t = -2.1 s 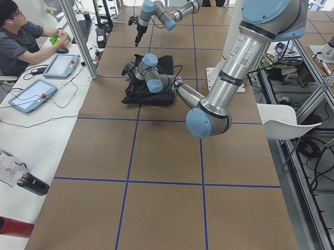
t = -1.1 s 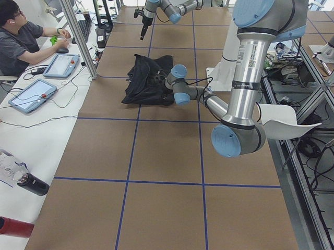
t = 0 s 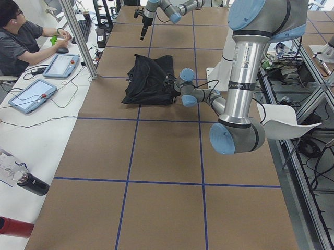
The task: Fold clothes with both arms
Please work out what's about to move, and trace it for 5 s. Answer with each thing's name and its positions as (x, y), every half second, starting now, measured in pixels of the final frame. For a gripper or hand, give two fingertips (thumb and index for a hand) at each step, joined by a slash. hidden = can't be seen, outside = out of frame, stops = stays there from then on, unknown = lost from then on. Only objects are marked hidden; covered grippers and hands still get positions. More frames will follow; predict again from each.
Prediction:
black garment: (150, 81) (150, 82) (147, 84) (140, 90) (136, 92) (132, 94) (129, 96) stops
robot's left gripper: (170, 101)/(171, 98) (171, 99)/(171, 99) (158, 106)/(158, 106) (129, 115)/(129, 115) (105, 112)/(105, 112) (100, 115)/(106, 110) (104, 117)/(113, 109) (105, 118)/(114, 109) stops
robot's right gripper: (142, 40)/(144, 34) (142, 40)/(144, 35) (142, 41)/(144, 35) (143, 42)/(145, 36) (143, 42)/(145, 37) (141, 49)/(144, 43) (132, 64)/(137, 59) (131, 73)/(135, 68) (132, 76)/(135, 72) stops

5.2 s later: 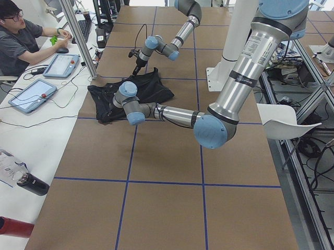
black garment: (129, 96) (129, 96) (129, 96) (130, 95) (138, 89) (145, 84) (148, 83) stops
robot's right gripper: (133, 77)/(135, 75) (133, 77)/(135, 74) (133, 77)/(134, 75) (134, 75)/(134, 75) (147, 67)/(147, 67) (158, 64)/(158, 64) (159, 63)/(159, 63) (154, 62)/(156, 58) (150, 75)/(152, 69) (153, 78)/(154, 74) (154, 77)/(154, 76)

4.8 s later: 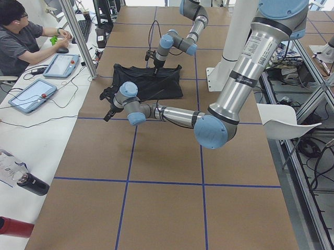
robot's right gripper: (153, 78)/(154, 75) (154, 77)/(154, 77) (153, 73)/(153, 73) (158, 63)/(158, 63) (158, 61)/(158, 61) (157, 62)/(158, 57) (170, 65)/(172, 59) (179, 69)/(180, 65) (177, 68)/(178, 65) (175, 67)/(175, 64) (173, 68)/(174, 66)

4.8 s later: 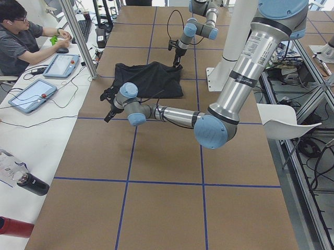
human hand on the right: (66, 36)/(70, 40) (67, 37)/(71, 40) (67, 37)/(71, 40) (54, 29)/(57, 30) (38, 17)/(38, 17) (22, 6)/(18, 5) outside outside outside outside outside
robot's left gripper: (107, 120)/(116, 111) (107, 120)/(116, 111) (107, 120)/(116, 111) (107, 121)/(116, 111) (107, 121)/(116, 111) (107, 120)/(116, 111) (107, 120)/(116, 111) (107, 120)/(116, 110) (107, 119)/(116, 110) (107, 111)/(116, 102) (106, 105)/(116, 96)
robot's right gripper: (174, 67)/(174, 64) (173, 69)/(173, 67) (174, 69)/(174, 67) (174, 69)/(174, 66) (174, 68)/(174, 68) (175, 65)/(175, 65) (176, 61)/(176, 61) (177, 61)/(177, 60) (166, 57)/(167, 51) (147, 58)/(149, 52) (131, 62)/(134, 56)

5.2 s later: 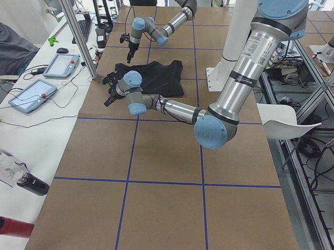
robot's left gripper: (106, 104)/(116, 95) (106, 103)/(116, 95) (106, 102)/(116, 94) (106, 102)/(116, 93) (106, 101)/(116, 93) (106, 101)/(116, 93) (107, 102)/(117, 93) (108, 102)/(117, 93) (124, 94)/(131, 84) (160, 92)/(163, 80) (181, 98)/(181, 86)
robot's right gripper: (128, 63)/(132, 57) (127, 64)/(129, 61) (127, 66)/(128, 63) (128, 68)/(130, 65) (129, 67)/(129, 66) (130, 64)/(130, 64) (132, 61)/(132, 61) (129, 58)/(130, 55) (141, 50)/(143, 45) (165, 49)/(166, 44) (174, 49)/(175, 45)

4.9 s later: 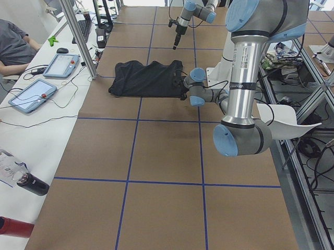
robot's left gripper: (179, 97)/(179, 85) (184, 97)/(182, 87) (183, 95)/(181, 87) (182, 93)/(181, 88) (182, 90)/(182, 90) stops
robot's right gripper: (174, 49)/(175, 45) (175, 49)/(176, 45) (175, 49)/(176, 45) (175, 49)/(175, 45) (174, 51)/(177, 47) (176, 60)/(181, 57) (176, 66)/(181, 63) (173, 69)/(178, 65) (171, 70)/(176, 67) (170, 72)/(175, 68) (170, 72)/(174, 70)

